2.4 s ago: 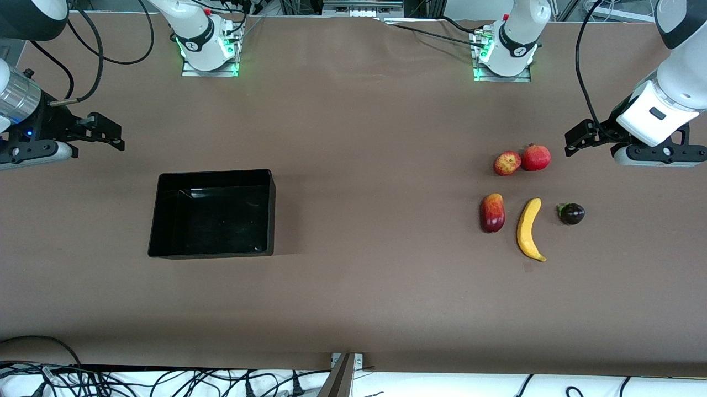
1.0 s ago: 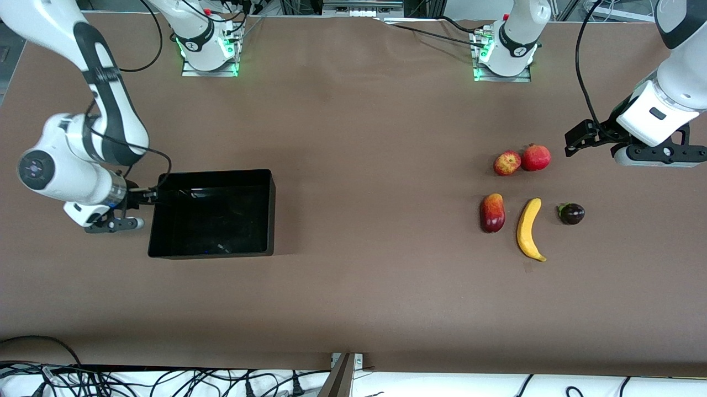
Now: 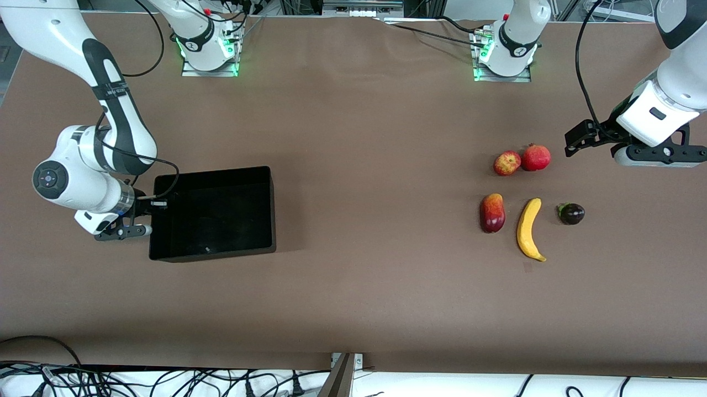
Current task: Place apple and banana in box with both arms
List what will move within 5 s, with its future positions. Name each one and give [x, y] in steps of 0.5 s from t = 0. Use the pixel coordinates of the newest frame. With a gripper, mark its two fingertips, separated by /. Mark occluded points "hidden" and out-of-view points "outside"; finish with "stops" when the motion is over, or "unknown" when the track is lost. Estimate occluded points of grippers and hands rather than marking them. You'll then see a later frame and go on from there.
black box: [212, 214] [289, 211] [385, 193] [414, 198] stops
robot's left gripper: [568, 153]/[610, 154] [568, 153]/[610, 154] [567, 154]/[609, 154] [541, 163]/[580, 165] [514, 168]/[548, 173] [498, 162]/[527, 168] [492, 162]/[520, 168] [491, 161]/[515, 166] [497, 167]/[518, 172] [463, 167]/[488, 171] [425, 180]/[446, 185]
robot's right gripper: [160, 213]/[162, 212] [218, 218]/[220, 217] [325, 192]/[326, 192] [356, 194]/[357, 194] [352, 197]/[366, 196] [261, 215]/[297, 217] [159, 167]/[200, 167] [99, 131]/[140, 129] [83, 132]/[125, 131] [74, 133]/[118, 134] [72, 138]/[117, 139]

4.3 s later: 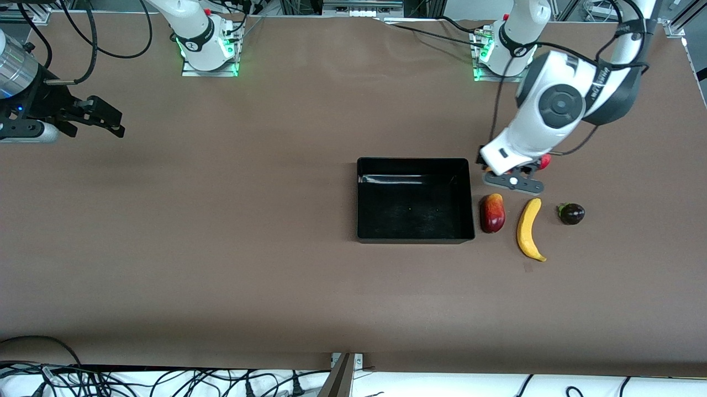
yellow banana: [529, 230] [529, 230] [529, 230] [529, 230] [529, 230] [529, 230] [528, 229] [524, 225] [508, 218] [422, 194] [398, 197]
robot's left gripper: [485, 167]/[510, 172] [431, 174]/[453, 179] [424, 181]/[445, 185] [427, 182]/[457, 186] [498, 207]/[534, 212] [511, 222]/[541, 230] [512, 223]/[529, 228] [521, 225]/[532, 228] [491, 210]/[504, 214] [407, 191]/[418, 193] [384, 198]/[395, 199]

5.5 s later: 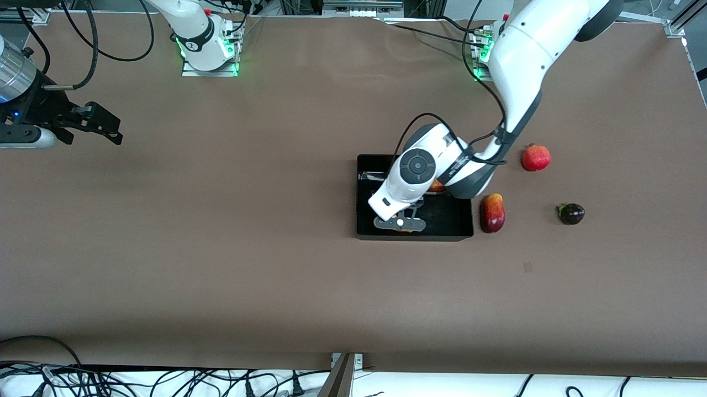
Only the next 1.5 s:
robot's left gripper: [380, 205]/[403, 206] [451, 205]/[489, 203] [548, 175]/[592, 176] [584, 140]/[630, 141]

